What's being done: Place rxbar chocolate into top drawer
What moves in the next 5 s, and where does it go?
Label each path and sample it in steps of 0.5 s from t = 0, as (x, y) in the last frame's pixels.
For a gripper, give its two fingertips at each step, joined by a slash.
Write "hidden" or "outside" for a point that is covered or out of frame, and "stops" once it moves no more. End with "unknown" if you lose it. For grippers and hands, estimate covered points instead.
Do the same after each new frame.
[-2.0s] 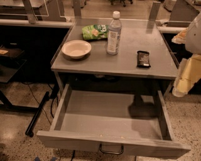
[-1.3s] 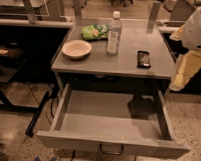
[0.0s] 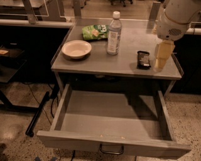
robot gripper: (157, 69)/(153, 31) (156, 67)/(152, 31) (154, 64)/(150, 31) (153, 62)/(149, 31) (154, 63)/(151, 35) (154, 65)/(151, 39) (150, 68)/(148, 41) (148, 70)/(147, 43) (147, 70)/(146, 46) (146, 69)/(145, 50) (146, 68)/(145, 54)

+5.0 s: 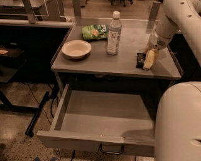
black RXBAR chocolate bar: (143, 61) (144, 61) (145, 62) (147, 63) (150, 64) (148, 78) (146, 92) (143, 99) (137, 107) (132, 112) (132, 114)
robot gripper: (146, 68)/(145, 54) (147, 68)/(146, 55) (148, 68)/(146, 55) (151, 70)/(148, 57) (154, 72)/(150, 58) (153, 87)/(148, 71) (151, 102)/(146, 84) (148, 108)/(143, 90) (141, 116)/(137, 99) (136, 121)/(132, 105) (136, 123)/(133, 106)

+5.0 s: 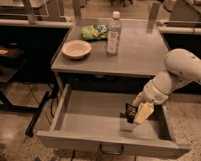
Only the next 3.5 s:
black RXBAR chocolate bar: (132, 114) (130, 117) (127, 119) (123, 122) (122, 124) (122, 123) (123, 121) (123, 124)
robot gripper: (136, 123)/(133, 106) (133, 126)/(131, 111) (129, 128)/(129, 113) (125, 130)/(126, 116) (124, 131)/(125, 117) (124, 131)/(125, 116) (124, 129)/(127, 112) (125, 135)/(129, 107)

